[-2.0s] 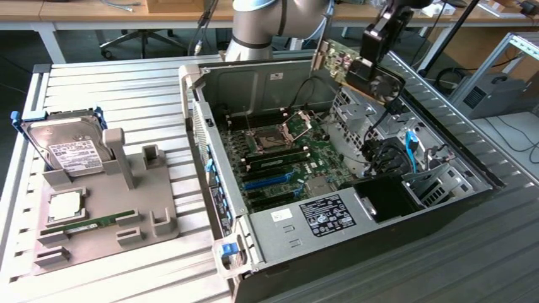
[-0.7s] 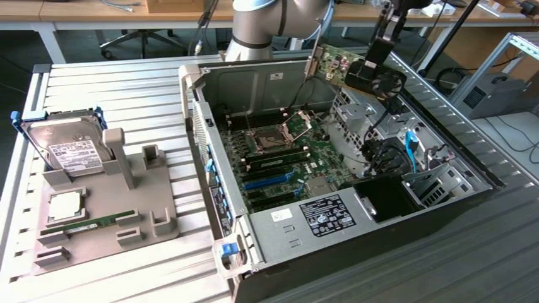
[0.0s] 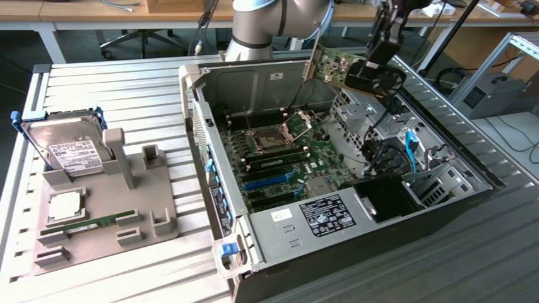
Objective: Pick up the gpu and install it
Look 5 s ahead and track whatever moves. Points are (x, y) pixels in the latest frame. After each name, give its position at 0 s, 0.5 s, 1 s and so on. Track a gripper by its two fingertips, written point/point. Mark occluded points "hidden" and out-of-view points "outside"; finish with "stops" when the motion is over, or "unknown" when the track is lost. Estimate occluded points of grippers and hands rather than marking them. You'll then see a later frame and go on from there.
green graphics card with black fan: (355, 72) (353, 72) (352, 73) (351, 73) (351, 74) (350, 75) (349, 75) (345, 76) (338, 78) (331, 80) (325, 81)
gripper: (367, 66)/(367, 72) (366, 66)/(367, 72) (365, 66)/(367, 72) (364, 66)/(368, 72) (363, 66)/(368, 72) (363, 66)/(368, 73) (363, 66)/(368, 73) (359, 67)/(364, 74) (351, 69)/(356, 75) (344, 70)/(349, 77) (337, 71)/(342, 78)

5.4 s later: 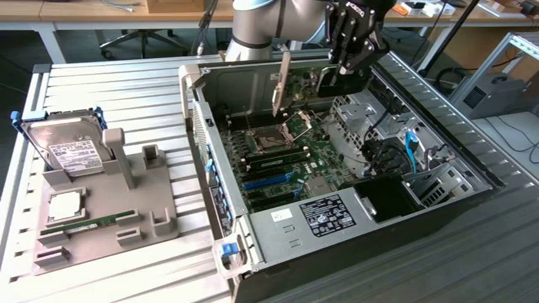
green graphics card with black fan: (320, 82) (316, 84) (312, 85) (310, 85) (309, 86) (309, 86) (308, 87) (306, 91) (304, 95) (303, 99) (302, 102)
gripper: (333, 72)/(338, 79) (328, 73)/(333, 80) (325, 74)/(330, 81) (323, 75)/(328, 81) (323, 75)/(327, 81) (323, 75)/(327, 81) (322, 76)/(327, 83) (319, 81)/(323, 88) (317, 85)/(321, 92) (316, 89)/(320, 96) (314, 93)/(318, 100)

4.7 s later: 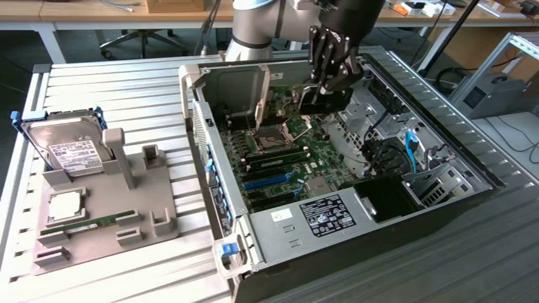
green graphics card with black fan: (302, 100) (301, 103) (300, 106) (298, 109) (297, 113) (296, 116) (295, 119) (294, 123) stops
gripper: (315, 91)/(319, 98) (314, 94)/(318, 100) (312, 97)/(316, 104) (311, 100)/(314, 107) (309, 104)/(313, 110) (308, 107)/(311, 114) (307, 110)/(310, 117) (305, 114)/(308, 121) (304, 116)/(308, 123) stops

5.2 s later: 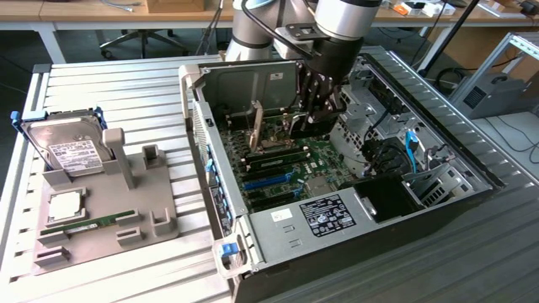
green graphics card with black fan: (293, 127) (293, 128) (293, 130) (294, 133) (294, 136) (295, 140) (294, 143) (293, 146) (292, 149) (291, 151) (288, 153)
gripper: (303, 119)/(307, 125) (303, 119)/(307, 126) (304, 120)/(308, 127) (305, 123)/(309, 129) (306, 126)/(310, 133) (307, 128)/(311, 135) (307, 132)/(311, 139) (305, 136)/(309, 143) (303, 140)/(306, 147) (301, 142)/(305, 149) (299, 143)/(303, 150)

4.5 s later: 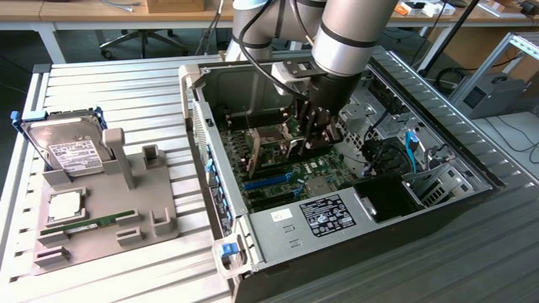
green graphics card with black fan: (291, 151) (288, 153) (286, 155) (284, 157) (282, 158) (280, 159) (279, 161) stops
gripper: (301, 142)/(305, 149) (299, 143)/(303, 150) (296, 145)/(299, 152) (294, 148)/(297, 155) (292, 150)/(295, 157) (291, 151)/(294, 158) (288, 151)/(291, 158) (288, 152)/(291, 159) (289, 154)/(292, 161) (288, 154)/(292, 161) (284, 155)/(288, 162)

